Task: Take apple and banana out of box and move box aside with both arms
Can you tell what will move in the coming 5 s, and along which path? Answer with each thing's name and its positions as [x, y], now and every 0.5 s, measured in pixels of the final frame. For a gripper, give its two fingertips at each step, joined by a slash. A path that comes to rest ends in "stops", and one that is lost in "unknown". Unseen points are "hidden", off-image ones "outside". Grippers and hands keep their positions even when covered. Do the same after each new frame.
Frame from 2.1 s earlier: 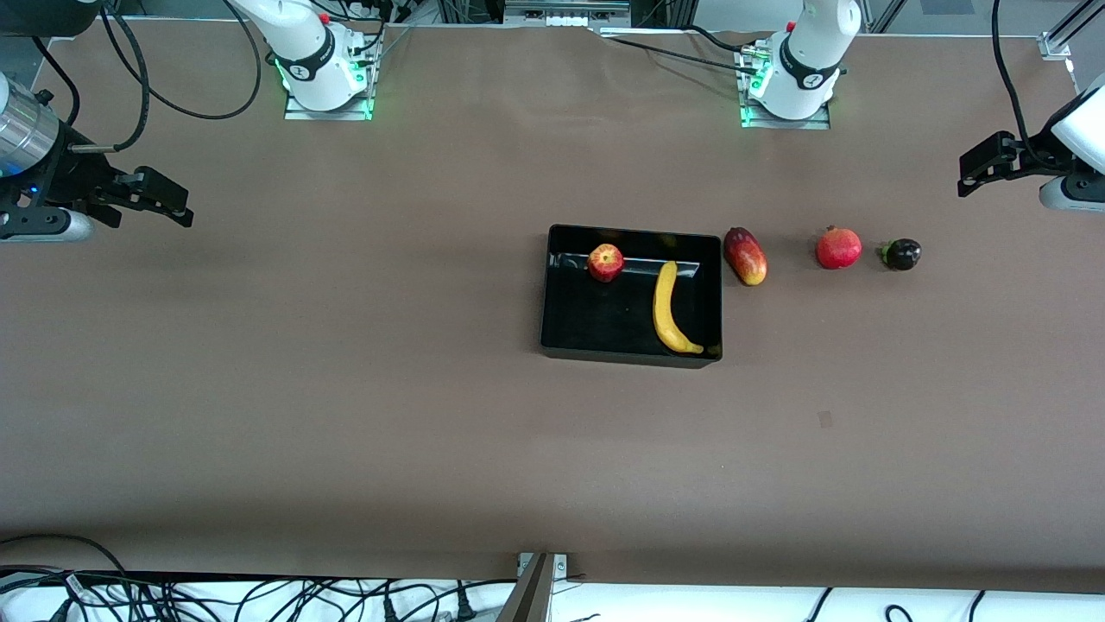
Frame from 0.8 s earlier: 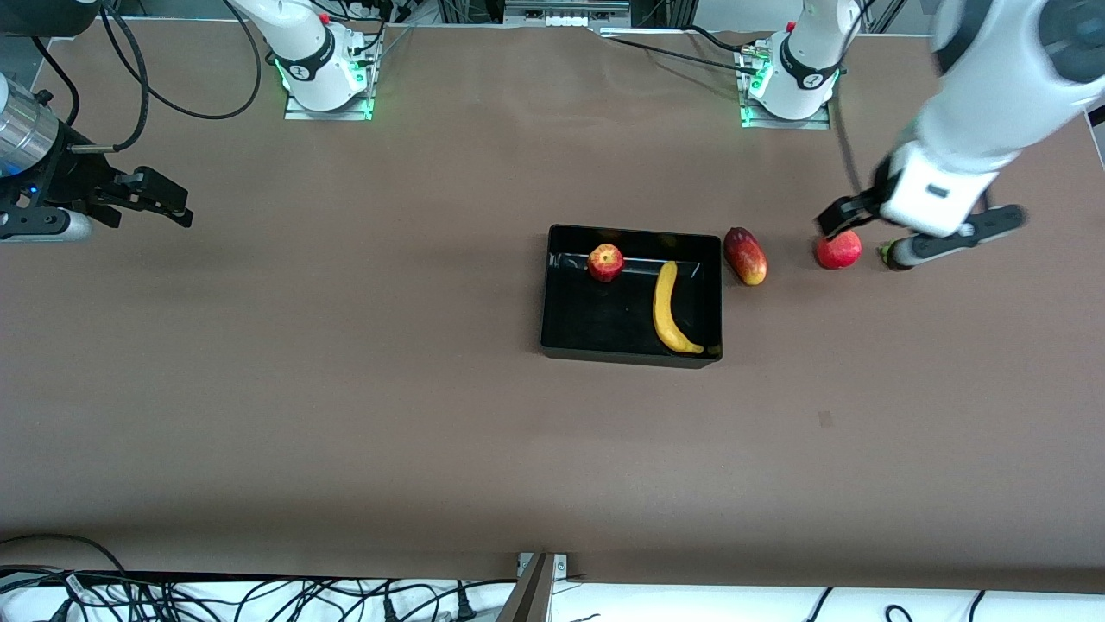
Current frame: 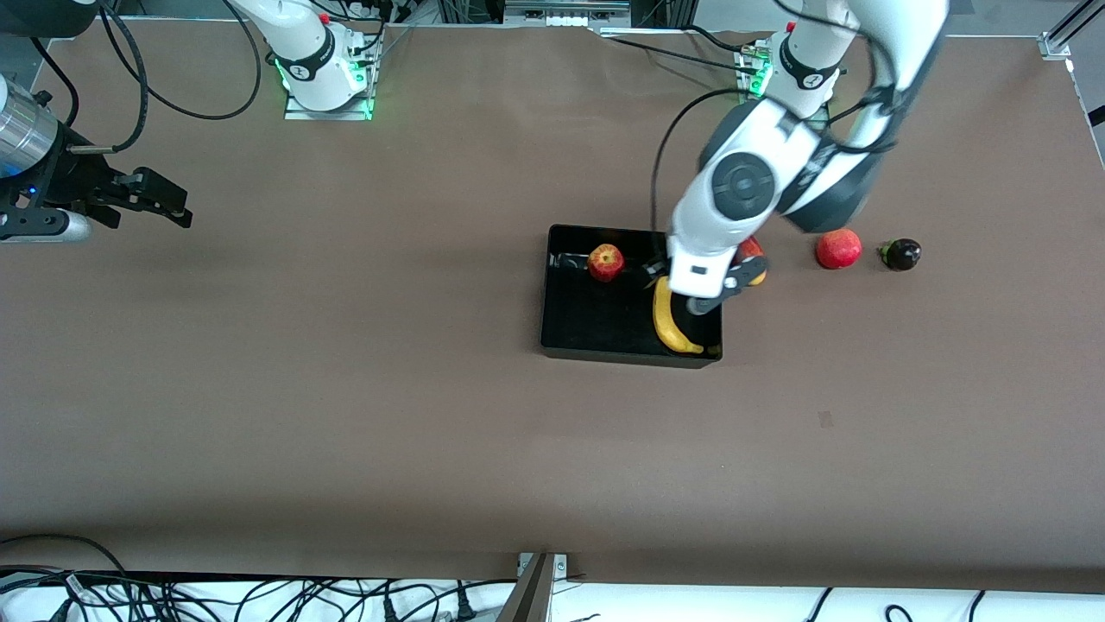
red-yellow apple: [606, 261] [606, 261] [606, 261] [607, 261] [609, 261] [611, 261] [684, 271] [828, 316] [840, 357] [829, 371] [831, 371]
robot's left gripper: [652, 278]/[693, 250] [607, 285]/[645, 258] [591, 285]/[626, 259] [591, 285]/[625, 260] [595, 280]/[617, 262] [602, 281]/[624, 263] [678, 291]/[706, 272] [828, 333]/[862, 321] [821, 380]/[851, 372] [813, 384]/[845, 375] [790, 358]/[837, 340]

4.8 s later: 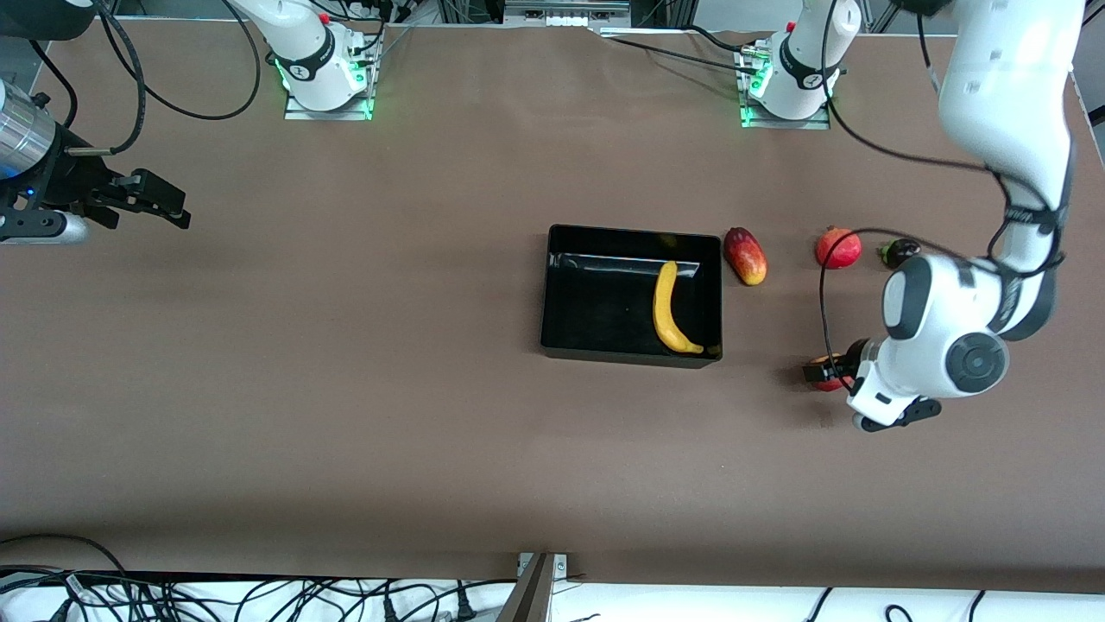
yellow banana: [670, 311] [670, 311] [670, 311] [670, 311] [671, 307] [672, 297] [673, 288] [776, 304] [893, 323] [907, 341] [908, 358]
robot's left gripper: [810, 370]/[856, 357] [701, 326]/[749, 310] [653, 318]/[698, 310] [637, 309]/[679, 302] [638, 316]/[677, 307] [649, 314]/[658, 312] [656, 301]/[656, 301] [695, 281]/[695, 281] [869, 329]/[869, 329] [900, 363]/[900, 363] [885, 365]/[893, 366]
robot's right gripper: [118, 222]/[184, 222] [118, 222]/[183, 222] [118, 222]/[183, 222] [119, 222]/[184, 222] [119, 222]/[184, 222] [119, 222]/[184, 222] [119, 222]/[184, 222] [120, 222]/[185, 222] [187, 250]/[246, 247] [336, 265]/[391, 260] [467, 277]/[516, 283]

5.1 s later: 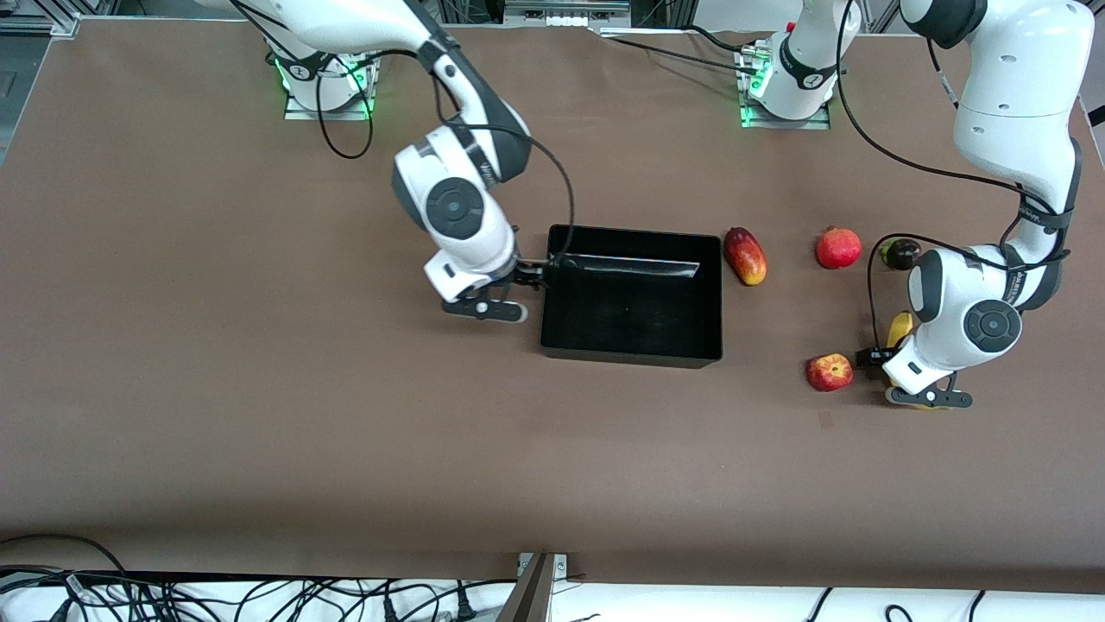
black rectangular box: [632, 295] [632, 295] [632, 295] [534, 298] [420, 302] [333, 302] [324, 292] [326, 292] stops
robot's left gripper: [881, 365]/[898, 366] [874, 354]/[922, 357] [888, 329]/[942, 329] [917, 268]/[979, 266] [947, 173]/[1019, 174] [954, 138]/[1030, 140] [949, 130]/[1023, 131] [946, 127]/[1019, 127] [938, 126]/[1012, 125] stops
robot's right gripper: [487, 279]/[535, 285] [529, 279]/[571, 284] [541, 286]/[554, 287] [513, 296]/[515, 296] [343, 312]/[345, 312] [244, 297]/[245, 297] [248, 287]/[250, 287] [246, 288]/[260, 287] [217, 293]/[264, 287] [167, 260]/[226, 250] [126, 217]/[189, 204]

